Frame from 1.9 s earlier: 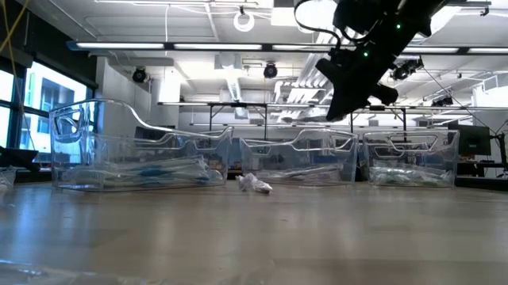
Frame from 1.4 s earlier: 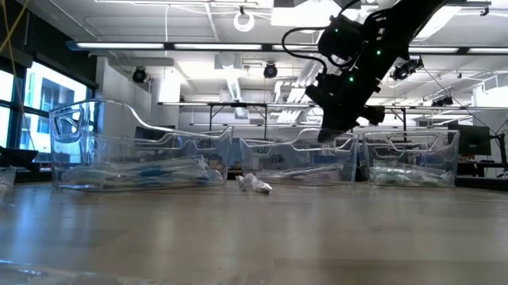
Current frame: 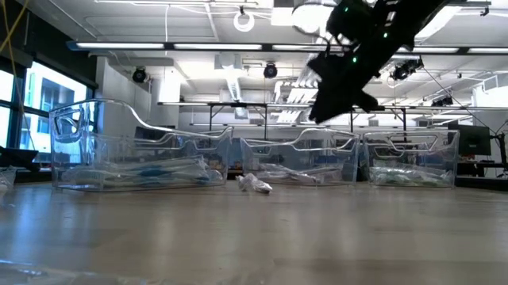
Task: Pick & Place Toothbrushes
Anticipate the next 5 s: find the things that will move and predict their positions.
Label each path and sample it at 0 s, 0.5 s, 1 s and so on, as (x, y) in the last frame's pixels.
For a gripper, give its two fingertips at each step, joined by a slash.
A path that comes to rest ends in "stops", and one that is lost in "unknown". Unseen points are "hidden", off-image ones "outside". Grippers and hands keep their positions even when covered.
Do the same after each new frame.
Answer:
plastic-wrapped toothbrush: (257, 184) (257, 184) (257, 184) (257, 184) (257, 184) (257, 184) (261, 185) (288, 187) (328, 190) (348, 192) (348, 192)
robot's right gripper: (312, 119)/(318, 122) (310, 76)/(310, 76) (287, 94)/(288, 94) (280, 155)/(280, 156) (269, 147)/(269, 147) (263, 171)/(263, 171) (264, 181)/(264, 181) (291, 197)/(291, 197) (372, 198)/(372, 198) (367, 183)/(367, 183) (353, 157)/(353, 157)

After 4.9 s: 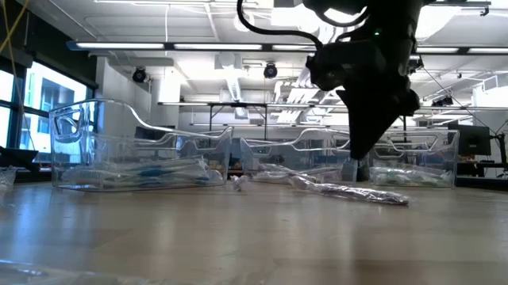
plastic-wrapped toothbrush: (348, 192) (348, 192) (348, 192) (348, 192) (348, 192) (349, 192) (350, 192) (350, 188) (347, 169) (344, 150) (330, 95)
robot's right gripper: (358, 158)/(358, 158) (350, 157)/(351, 157) (344, 155)/(344, 155) (335, 152)/(341, 154) (328, 150)/(338, 152) (340, 170)/(350, 172) (341, 184)/(351, 186) (352, 198)/(356, 198) (356, 191)/(356, 191) (346, 152)/(346, 152) (332, 96)/(332, 97)

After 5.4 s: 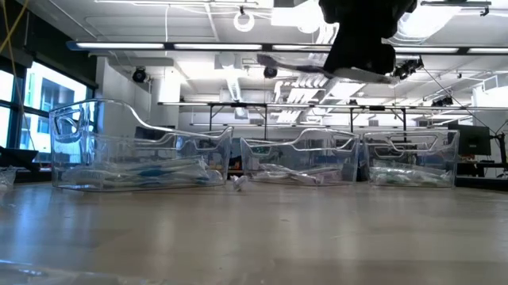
plastic-wrapped toothbrush: (327, 70) (308, 66) (305, 93) (302, 120) (306, 145) (306, 170) stops
robot's right gripper: (327, 74)/(327, 75) (313, 69)/(313, 70) (312, 86)/(313, 87) (304, 120)/(304, 120) (308, 145)/(309, 145) (304, 142)/(312, 145) (300, 105)/(304, 108) (305, 82)/(305, 82) (300, 63)/(300, 63) (297, 32)/(297, 32) (295, 47)/(295, 47)

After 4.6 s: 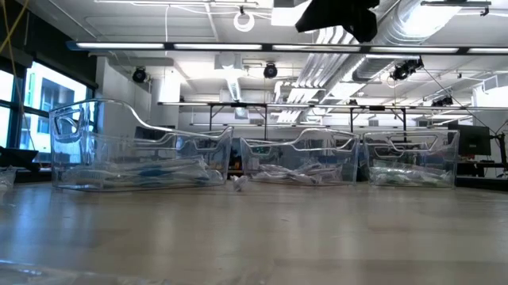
plastic-wrapped toothbrush: (239, 183) (239, 183) (239, 183) (239, 183) (239, 183) (239, 183) (239, 183) (239, 183) (234, 181) (236, 180) (252, 173)
robot's right gripper: (299, 28)/(299, 28) (290, 61)/(290, 61) (250, 121)/(250, 121) (238, 129)/(239, 129) (251, 130)/(251, 130) (247, 138)/(250, 139) (234, 158)/(246, 161) (236, 180)/(248, 184) (241, 181)/(246, 183) (249, 187)/(252, 187) (275, 174)/(275, 174)

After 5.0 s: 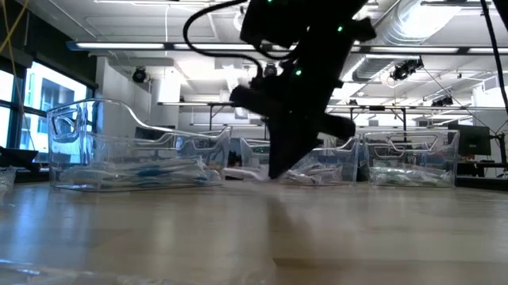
plastic-wrapped toothbrush: (252, 173) (270, 148) (287, 122) (305, 97) (301, 119) (296, 142) (293, 160) (292, 163) stops
robot's left gripper: outside outside outside outside outside outside outside outside (178, 3)/(168, 2) (179, 7)/(173, 7) (171, 23)/(162, 26)
robot's right gripper: (275, 174)/(275, 174) (305, 130)/(306, 130) (324, 65)/(324, 65) (323, 88)/(323, 88) (323, 115)/(323, 115) (323, 147)/(323, 147) (315, 146)/(317, 146) (313, 114)/(316, 115) (301, 55)/(303, 58) (287, 52)/(287, 53) (293, 54)/(293, 55)

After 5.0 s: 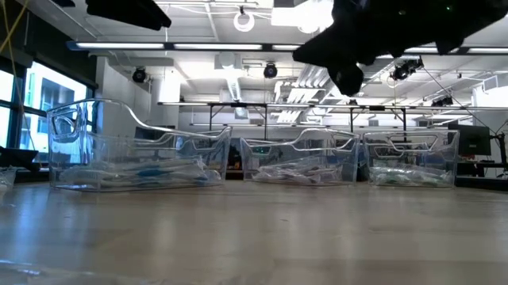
robot's left gripper: (171, 23)/(162, 26) (161, 19)/(141, 15) (158, 23)/(142, 8) (139, 20)/outside (42, 58)/(30, 9) outside outside outside outside outside outside
robot's right gripper: (293, 54)/(293, 55) (301, 63)/(301, 64) (301, 63)/(301, 64) (305, 57)/(305, 58) (311, 75)/(311, 76) (318, 83)/(318, 84) (324, 94)/(323, 95) (324, 95)/(324, 96) stops

